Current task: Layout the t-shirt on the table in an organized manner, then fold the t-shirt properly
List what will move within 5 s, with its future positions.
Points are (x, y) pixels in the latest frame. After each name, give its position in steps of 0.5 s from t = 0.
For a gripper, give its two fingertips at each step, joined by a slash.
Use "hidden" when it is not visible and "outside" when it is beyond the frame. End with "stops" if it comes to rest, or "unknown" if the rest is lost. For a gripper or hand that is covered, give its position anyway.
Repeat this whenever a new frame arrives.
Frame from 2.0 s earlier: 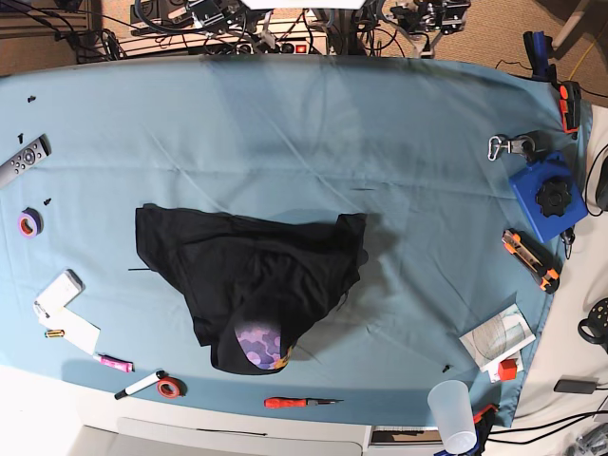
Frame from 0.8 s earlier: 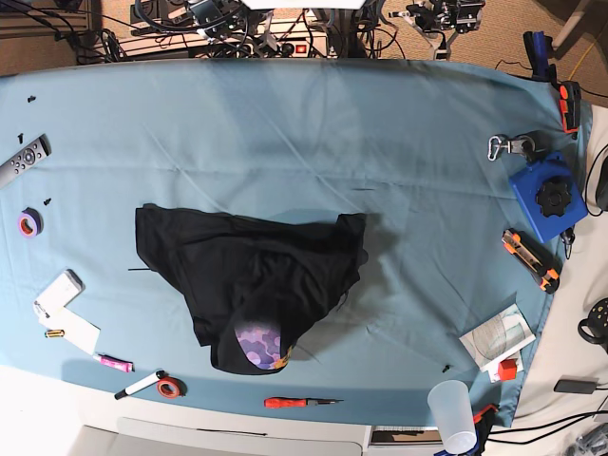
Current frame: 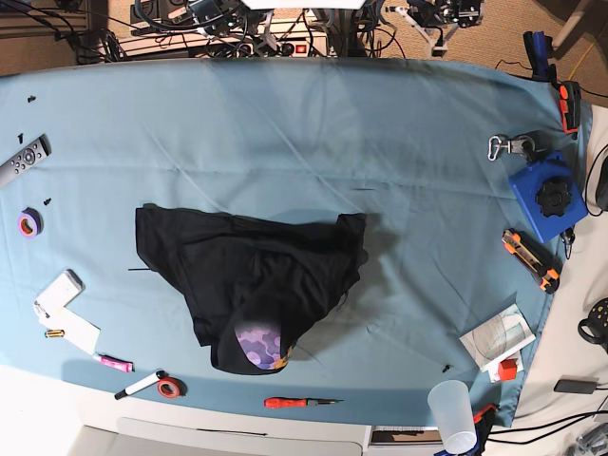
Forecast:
black t-shirt: (252, 276) (252, 276) (252, 276) (252, 276) (252, 276) (252, 276) (252, 276) (252, 276) (252, 276) (252, 276) (262, 267)
robot's left gripper: (411, 23)/(410, 23) (441, 17)/(440, 17) (446, 2)/(445, 2) (459, 23)/(458, 22) (465, 85)/(463, 84) (460, 156)/(458, 155) (414, 204)/(388, 184) (353, 261)/(332, 230) (342, 284)/(323, 255) (328, 267)/(326, 264) (332, 243)/(329, 240)
robot's right gripper: (267, 1)/(267, 2) outside outside (206, 12)/(206, 12) (186, 58)/(186, 58) (164, 103)/(164, 103) (154, 124)/(131, 133) (142, 168)/(120, 175) (137, 184)/(115, 190) (137, 185)/(115, 190) (126, 204)/(104, 208)

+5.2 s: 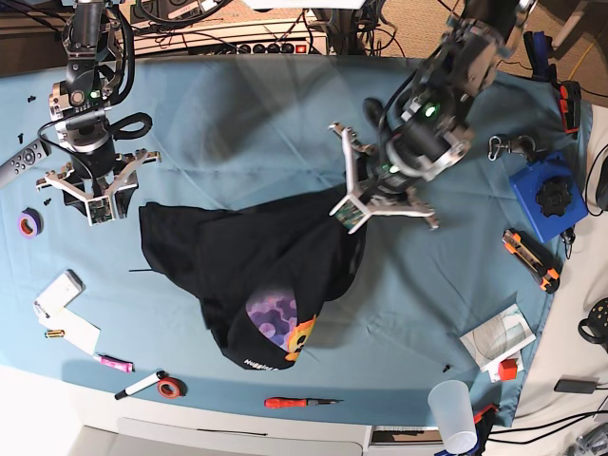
black t-shirt: (266, 263) (331, 259) (334, 259) (337, 259) (338, 260) (340, 260) (340, 260) (340, 260) (340, 260) (349, 272) (354, 275)
robot's left gripper: (349, 208)/(346, 205) (480, 281)/(475, 279) (482, 276)/(478, 275) (498, 296)/(494, 295) (524, 297)/(488, 290) (402, 219)/(390, 189) (369, 203)/(361, 173) (364, 199)/(361, 190) (374, 222)/(373, 220) (417, 376)/(416, 375) (454, 439)/(439, 430)
robot's right gripper: (124, 204)/(102, 208) (123, 204)/(101, 208) (141, 197)/(119, 200) (150, 194)/(128, 197) stops

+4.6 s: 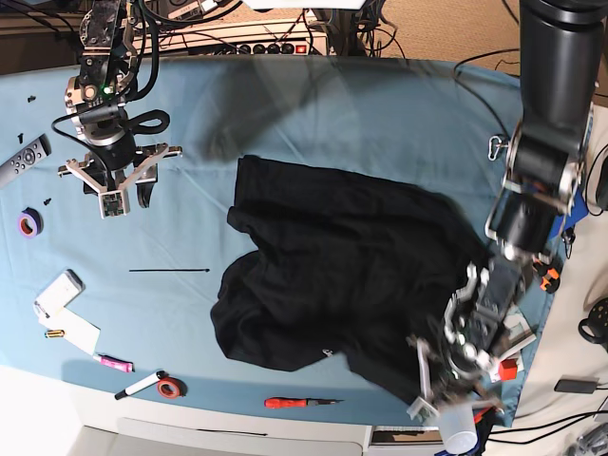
black t-shirt: (351, 275) (354, 275) (357, 276) (357, 276) (357, 276) (357, 276) (358, 296) (369, 308) (387, 304) stops
robot's left gripper: (433, 398)/(432, 397) (463, 442)/(436, 427) (411, 385)/(388, 368) (325, 227)/(311, 199) (305, 180)/(299, 152) (301, 196)/(296, 172) (350, 244)/(349, 243) (513, 317)/(512, 316) (552, 325)/(550, 324) (549, 324)/(548, 324) (545, 321)/(544, 320)
robot's right gripper: (149, 193)/(126, 196) (149, 193)/(126, 196) (137, 199)/(115, 202) (117, 198)/(96, 198) (110, 197)/(90, 195) (110, 197)/(90, 195) (126, 202)/(105, 203) (167, 218)/(147, 223) (279, 231)/(261, 243) (328, 238)/(302, 255) (356, 227)/(331, 242)

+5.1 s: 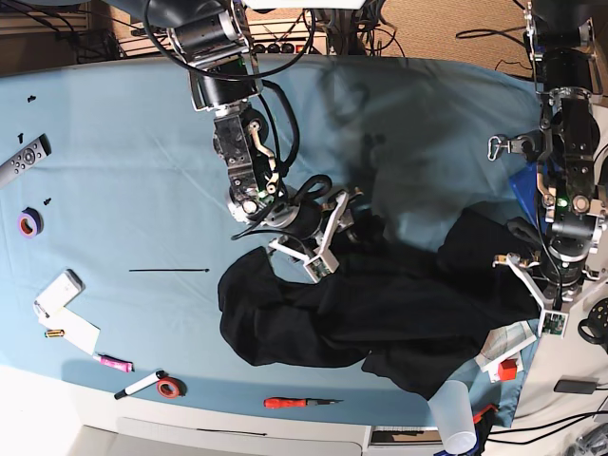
black t-shirt: (387, 304) (391, 306) (368, 287) (366, 293) (366, 293) (366, 293) (367, 293) (355, 288) (322, 278) (285, 266) (285, 380)
black zip tie: (169, 270) (169, 270) (169, 270) (169, 270) (169, 270) (169, 270) (169, 270) (169, 270) (156, 247) (139, 219) (139, 219)
robot's left gripper: (544, 316)/(543, 316) (543, 314)/(542, 314) (541, 314)/(539, 314) (539, 314)/(538, 314) (539, 314)/(537, 313) (524, 312)/(523, 312) (524, 313)/(523, 312) (517, 299)/(515, 298) (496, 240)/(494, 239) (485, 327)/(484, 327) outside
robot's right gripper: (360, 227)/(339, 240) (302, 278)/(301, 279) (182, 283)/(182, 284) (176, 276)/(175, 276) (194, 212)/(173, 220) (213, 206)/(195, 213) (236, 199)/(222, 205) (152, 289)/(149, 290) (47, 264)/(44, 263) (29, 284)/(27, 283) (7, 454)/(5, 454)

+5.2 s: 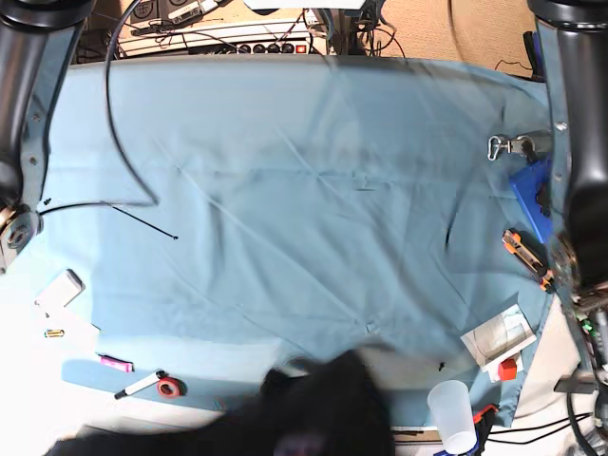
black t-shirt: (285, 426) (233, 375) (209, 370) (207, 367) (206, 366) (206, 366) (206, 366) (206, 366) (211, 364) (237, 349) (271, 315)
white marker with black cap: (140, 385) hidden hidden hidden hidden hidden hidden hidden hidden hidden (130, 372)
robot's left gripper: outside (472, 419)/(471, 419) (346, 340)/(345, 340) (296, 343)/(274, 322) (307, 314)/(289, 292) (296, 319)/(280, 300) (297, 313)/(283, 294) (297, 305)/(296, 304) (350, 344)/(349, 344) (432, 305)/(431, 304) (493, 222)/(492, 221)
robot's right gripper: outside (52, 395)/(50, 394) (65, 289)/(63, 288) (79, 246)/(77, 246) (79, 247)/(78, 247) (80, 245)/(78, 245) (81, 242)/(79, 242) (81, 242)/(80, 242) (83, 255)/(81, 254) (88, 260)/(86, 260) (123, 191)/(122, 191)

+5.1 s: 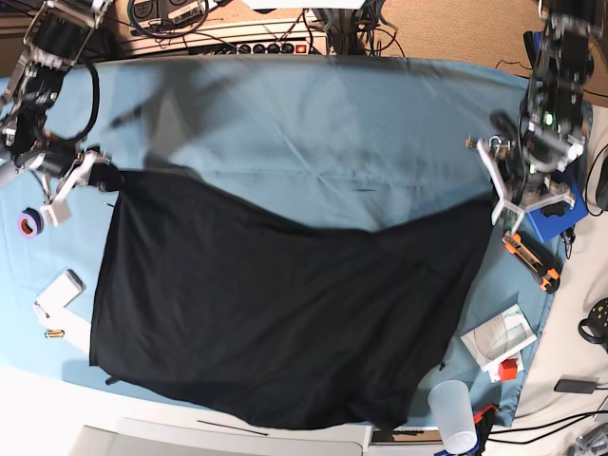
black t-shirt: (277, 309) (284, 269) (275, 233) (276, 231) (274, 247) (271, 262) (269, 267) stops
robot's left gripper: (495, 206)/(494, 205) (490, 129)/(488, 128) (482, 77)/(481, 77) (482, 108)/(480, 107) (475, 196)/(473, 195) (454, 261)/(453, 260) (424, 296)/(423, 295) (411, 317)/(410, 316) (440, 328)/(425, 319) (455, 291)/(437, 282) (512, 223)/(494, 218)
robot's right gripper: (125, 178)/(124, 178) (115, 139)/(113, 140) (75, 103)/(73, 104) (79, 105)/(77, 105) (71, 148)/(69, 148) (67, 171)/(65, 170) (96, 196)/(94, 195) (96, 217)/(94, 216) (100, 219)/(93, 217) (79, 214)/(74, 211) (87, 184)/(78, 179)

